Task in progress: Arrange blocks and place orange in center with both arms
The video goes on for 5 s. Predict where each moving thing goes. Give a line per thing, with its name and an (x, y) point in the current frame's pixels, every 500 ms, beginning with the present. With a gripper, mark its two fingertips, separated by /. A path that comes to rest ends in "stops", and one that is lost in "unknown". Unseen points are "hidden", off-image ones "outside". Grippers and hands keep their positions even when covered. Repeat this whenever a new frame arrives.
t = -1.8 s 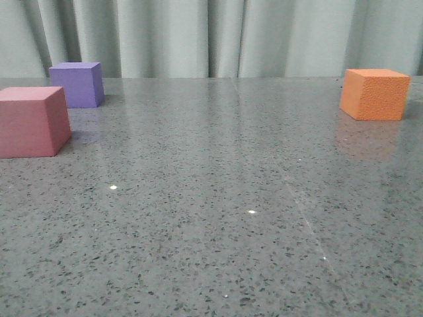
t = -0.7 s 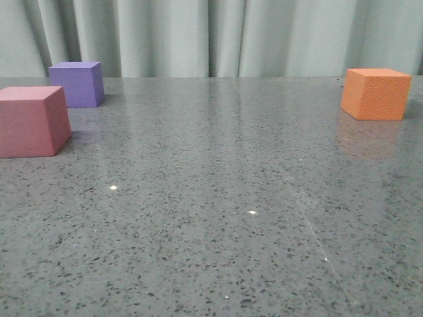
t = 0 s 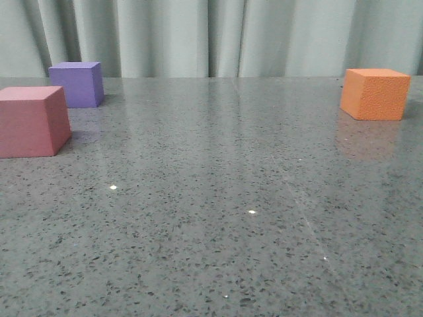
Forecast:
orange block: (375, 94) (375, 94) (375, 94) (375, 94) (375, 94) (376, 94) (377, 93) (379, 93) (379, 93) (379, 93) (323, 92)
robot's right gripper: outside outside outside outside outside (373, 45)/(419, 53) (355, 81)/(398, 91) (349, 97)/(391, 106) (352, 103)/(387, 111) (352, 103)/(387, 111) (299, 53)/(333, 59)

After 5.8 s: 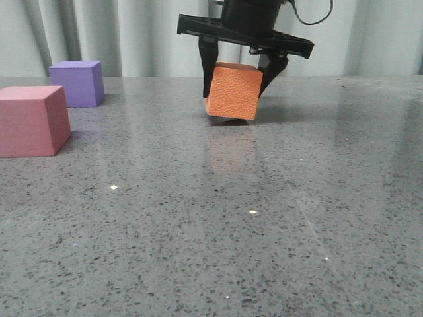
robot's left gripper: outside outside outside outside outside outside outside outside outside (220, 14)/(231, 25) (225, 45)/(236, 57)
robot's right gripper: (210, 101)/(246, 108) (206, 100)/(249, 109) (206, 88)/(250, 98) (214, 11)/(262, 27) outside outside/(379, 2) outside outside/(422, 1) outside/(420, 1) outside outside

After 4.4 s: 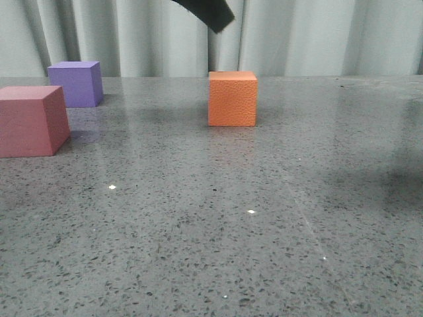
orange block: (233, 98) (233, 98) (233, 99) (233, 100) (234, 69) (184, 0) (110, 0) (66, 43) (53, 70) (59, 79) (63, 88)
robot's left gripper: (213, 6)/(223, 16) (225, 42)/(235, 55) (226, 76)/(237, 88) (227, 96)/(235, 107) (226, 66)/(237, 73) (170, 4)/(194, 0) (95, 6)/(124, 5) (48, 53)/(82, 56) (39, 81)/(75, 84) (40, 89)/(75, 89) (47, 100)/(81, 99)

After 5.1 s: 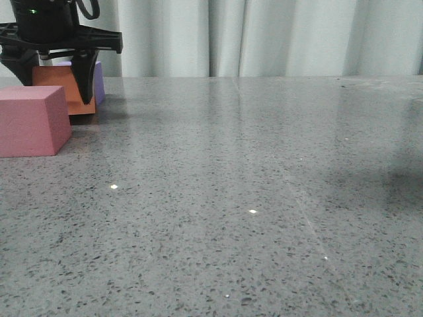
orange block: (63, 90) (59, 98) stops
robot's left gripper: (46, 100)/(80, 100) (38, 101)/(84, 100) (32, 63)/(79, 60) outside outside outside outside outside outside outside outside

